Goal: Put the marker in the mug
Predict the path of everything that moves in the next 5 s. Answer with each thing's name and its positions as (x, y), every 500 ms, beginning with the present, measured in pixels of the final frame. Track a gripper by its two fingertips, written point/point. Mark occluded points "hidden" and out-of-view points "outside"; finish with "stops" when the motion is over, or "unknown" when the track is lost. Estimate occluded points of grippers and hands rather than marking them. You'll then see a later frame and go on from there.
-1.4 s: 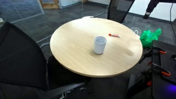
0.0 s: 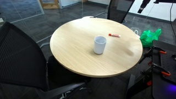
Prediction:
gripper: (142, 7)/(139, 12) (137, 10)/(137, 15) (130, 17)/(129, 22) (126, 25)/(126, 30) (125, 26)/(125, 32) (124, 27)/(124, 33) (120, 30)/(120, 36) (117, 31)/(117, 36) (114, 33)/(114, 37) (113, 35)/(113, 36) (112, 34)/(112, 35)

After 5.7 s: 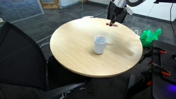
red-capped white marker: (112, 25) (109, 23) (107, 23) (101, 22) (95, 20) (91, 17) (89, 18) (88, 19) (88, 20) (90, 21) (92, 23)
gripper: (110, 25)/(110, 26) (106, 23)/(107, 24) (106, 23)/(107, 24) (99, 22)/(99, 23) (93, 19)/(93, 20) (89, 16)/(89, 17) (87, 17)/(88, 18) (86, 19)/(87, 20) (84, 18)/(85, 20) (83, 19)/(84, 20) (88, 21)/(89, 23)

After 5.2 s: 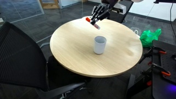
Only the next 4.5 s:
red-capped white marker: (93, 23) (97, 27) (98, 29) (98, 30) (98, 33) (99, 38) (99, 43) (99, 46) stops
gripper: (90, 23)/(92, 24) (94, 27)/(96, 28) (95, 28)/(97, 29) (96, 30)/(97, 31) (97, 32)/(98, 33) (96, 33)/(101, 35) (95, 30)/(104, 34) (93, 23)/(103, 28) (92, 18)/(102, 24) (92, 16)/(102, 22)

